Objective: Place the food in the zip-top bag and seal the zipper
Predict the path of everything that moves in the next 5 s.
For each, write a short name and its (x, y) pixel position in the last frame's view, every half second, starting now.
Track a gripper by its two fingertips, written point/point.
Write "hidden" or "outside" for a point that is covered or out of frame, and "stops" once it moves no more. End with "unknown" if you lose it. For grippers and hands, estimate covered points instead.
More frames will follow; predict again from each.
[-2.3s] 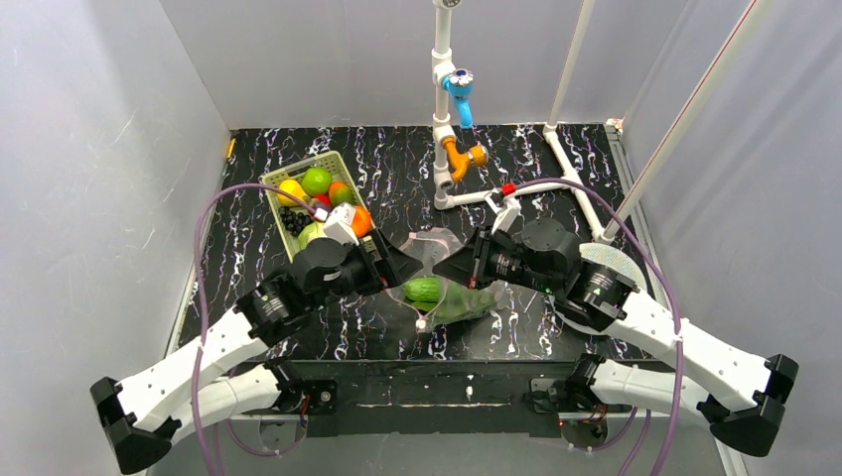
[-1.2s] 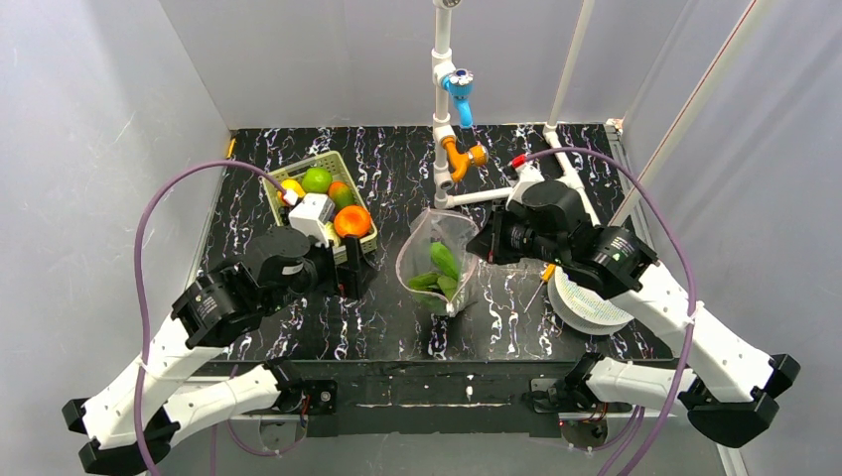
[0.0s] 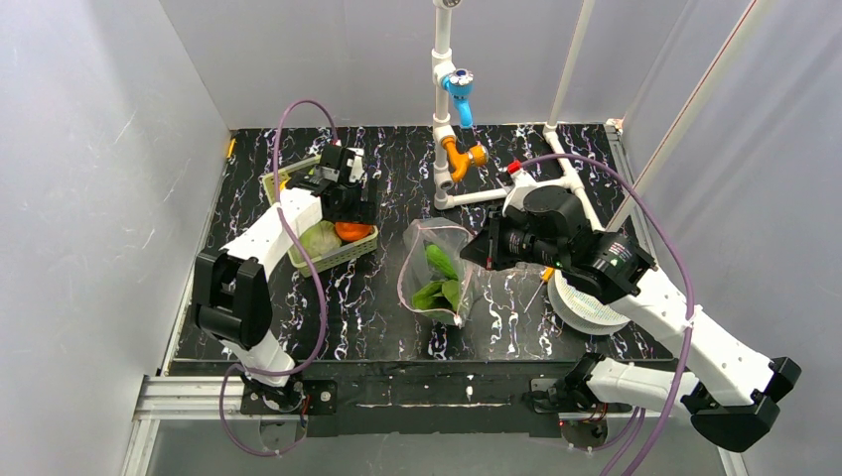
clear zip-top bag: (438, 272) (439, 272) (447, 270) (468, 268) (479, 273) (465, 276) (456, 275) (455, 277) stops
orange fruit: (353, 225) (354, 227) (353, 223) (347, 210) (351, 216) (387, 250) (415, 265) (439, 273) (458, 278) (470, 276) (479, 275)
green leafy vegetable: (437, 296) (438, 295) (447, 293) (472, 291) (492, 297) (476, 302) (467, 299) (467, 301) stops
green cucumber: (441, 262) (442, 261) (448, 259) (470, 264) (503, 278) (489, 279) (471, 284) (457, 289) (448, 293) stops
robot's left gripper: (342, 216)/(373, 221) (343, 221)/(375, 230) (344, 221)/(373, 230) (342, 207)/(372, 215) (355, 226)/(381, 232) (406, 261)/(426, 265) (405, 262)/(428, 261) (408, 250)/(435, 247) (379, 237)/(411, 242) (312, 208)/(354, 214) (279, 206)/(311, 188)
robot's right gripper: (463, 252)/(463, 252) (461, 252)/(461, 252) (465, 254)/(465, 254) (510, 237)/(510, 237) (450, 254)/(450, 254) (432, 251)/(432, 251) (435, 252)/(435, 252) (433, 255)/(433, 255) (436, 259)/(436, 259) stops

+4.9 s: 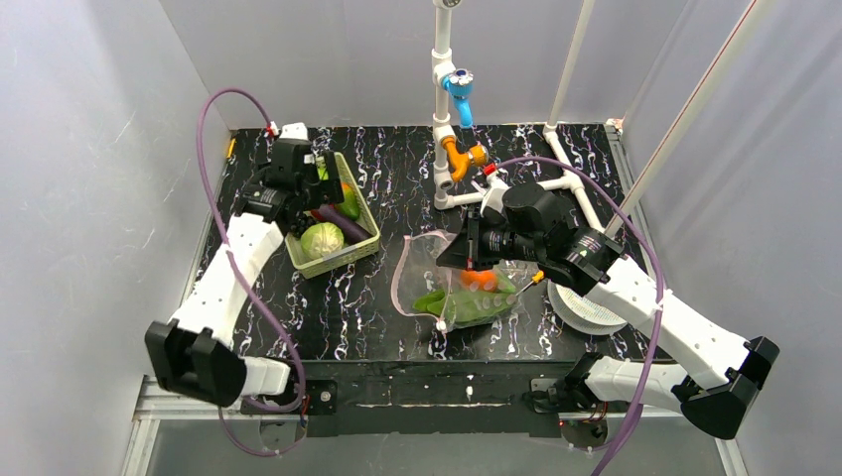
clear zip-top bag: (455, 283) (455, 283) (457, 283) (457, 283) (458, 285) (458, 285) (455, 288) (443, 288) stops
orange fruit: (479, 275) (479, 275) (479, 275) (479, 275) (479, 276) (479, 276) (478, 277) (461, 279) stops
purple eggplant: (338, 221) (337, 221) (337, 221) (336, 220) (332, 216) (327, 210) (354, 225) (384, 278) (404, 268) (412, 268) (415, 283)
green leafy vegetable: (467, 306) (467, 306) (468, 306) (467, 307) (468, 309) (468, 309) (466, 309) (454, 312) (449, 313) stops
robot's left gripper: (293, 196)/(333, 191) (295, 214)/(316, 196) (306, 207)/(324, 191) (319, 205)/(325, 200) (304, 194)/(311, 190) (288, 186)/(296, 182) (323, 191)/(328, 194) (366, 238)/(370, 249) (394, 227)/(400, 238) (397, 218)/(411, 240) (380, 238)/(399, 269)

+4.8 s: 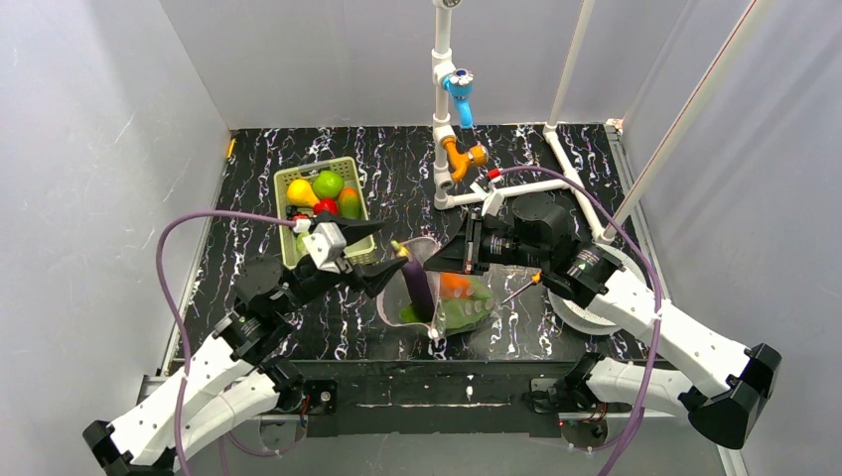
purple eggplant: (416, 283) (414, 283) (416, 286) (417, 289) (419, 275) (425, 260) (434, 275) (442, 285) (446, 288) stops
robot's left gripper: (387, 223)/(407, 255) (379, 234)/(399, 260) (388, 231)/(400, 239) (402, 242)/(406, 244) (399, 235)/(399, 235) (410, 244)/(410, 244) (372, 242)/(396, 279) (323, 207)/(364, 218) (316, 192)/(346, 187) (341, 210)/(358, 208) (346, 222)/(361, 220)

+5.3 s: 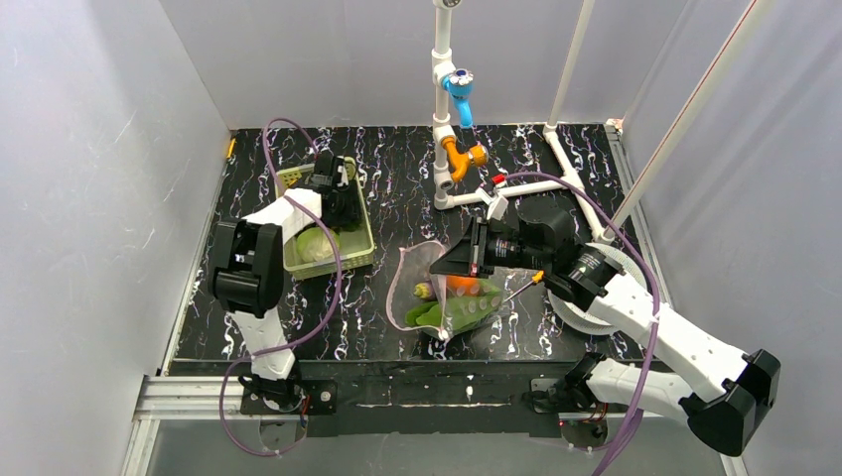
orange fruit: (462, 279) (462, 279) (464, 276) (462, 285) (459, 294) (457, 303) (461, 308) (466, 315) (470, 320) stops
purple eggplant: (449, 288) (449, 288) (446, 282) hidden hidden hidden hidden hidden (420, 283) stops
orange-green mango: (349, 209) (351, 176) (367, 236) (385, 255) (403, 270) (420, 285) (426, 294) (435, 301) (442, 305) stops
green leafy vegetable: (455, 313) (455, 313) (454, 308) (451, 316) (448, 324) (445, 332) (442, 329) stops
robot's left gripper: (345, 221)/(360, 219) (349, 197)/(364, 197) (371, 267)/(377, 271) (416, 316)/(425, 319) (419, 312)/(429, 313) (424, 299)/(437, 300) (408, 299)/(424, 305) (355, 265)/(384, 283) (311, 230)/(354, 241) (303, 186)/(341, 187) (315, 205)/(344, 206)

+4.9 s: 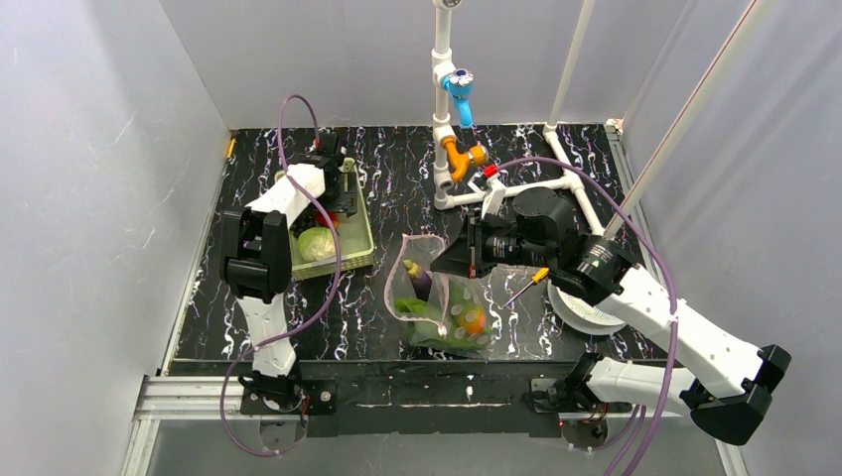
red pepper: (325, 214) hidden hidden hidden (355, 210) (384, 256) (409, 280) (414, 285) (424, 293) (433, 301) (433, 301)
robot's left gripper: (318, 213)/(347, 214) (319, 215)/(342, 217) (326, 218)/(334, 219) (326, 202)/(334, 203) (354, 225)/(360, 226) (380, 281)/(382, 283) (401, 290)/(406, 291) (395, 285)/(412, 286) (356, 267)/(380, 274) (283, 263)/(322, 264) (299, 221)/(340, 219)

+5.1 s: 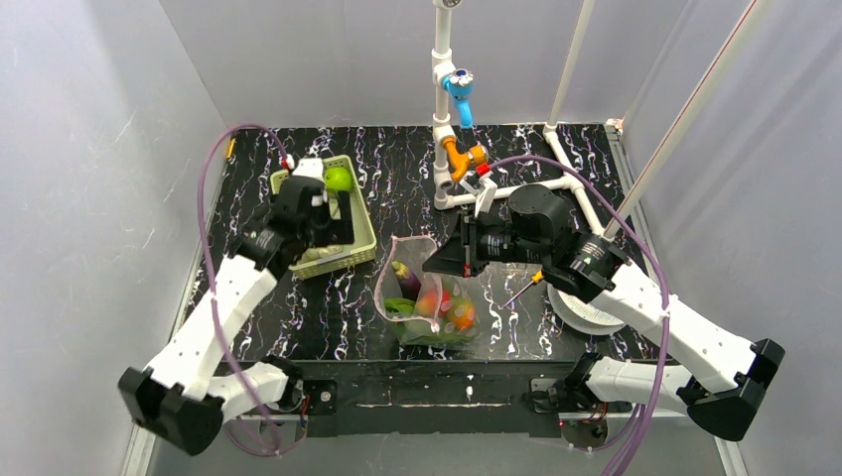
yellow pear: (301, 195) (301, 195) (303, 195) (305, 195) (309, 194) (310, 197) (309, 184) (322, 166) (373, 244) (393, 263) (408, 258)
robot's left gripper: (306, 228)/(347, 229) (283, 194)/(319, 185) (283, 188)/(317, 181) (290, 203)/(318, 200) (291, 183)/(309, 180) (297, 191)/(325, 187) (301, 186)/(321, 184) (335, 195)/(350, 195) (370, 271)/(372, 283) (403, 271)/(408, 275) (408, 274)/(419, 276)

